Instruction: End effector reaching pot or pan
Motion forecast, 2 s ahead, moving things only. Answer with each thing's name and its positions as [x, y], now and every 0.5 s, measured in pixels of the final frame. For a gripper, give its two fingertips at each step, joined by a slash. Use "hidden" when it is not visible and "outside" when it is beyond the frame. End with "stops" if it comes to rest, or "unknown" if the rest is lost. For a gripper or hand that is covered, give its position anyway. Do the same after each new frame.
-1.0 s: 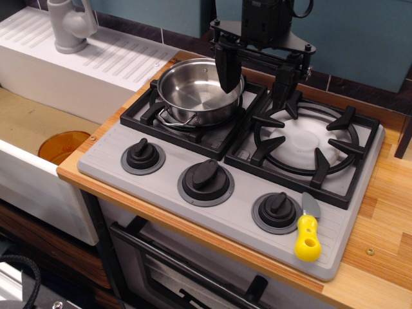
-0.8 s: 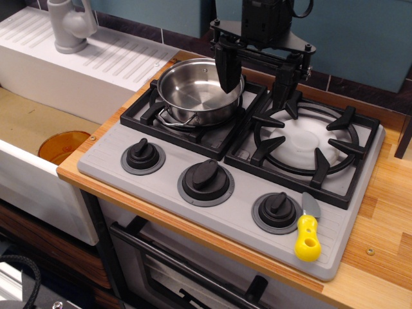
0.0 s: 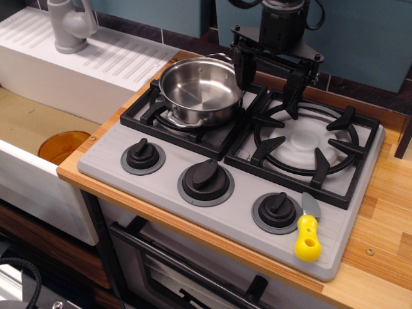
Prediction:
silver metal pot: [202, 91] [201, 100] [202, 100] [203, 99] [210, 93]
black robot gripper: [243, 89]/[288, 109] [232, 86]/[273, 107] [216, 86]/[255, 107] [214, 85]/[254, 103] [223, 95]/[263, 109]

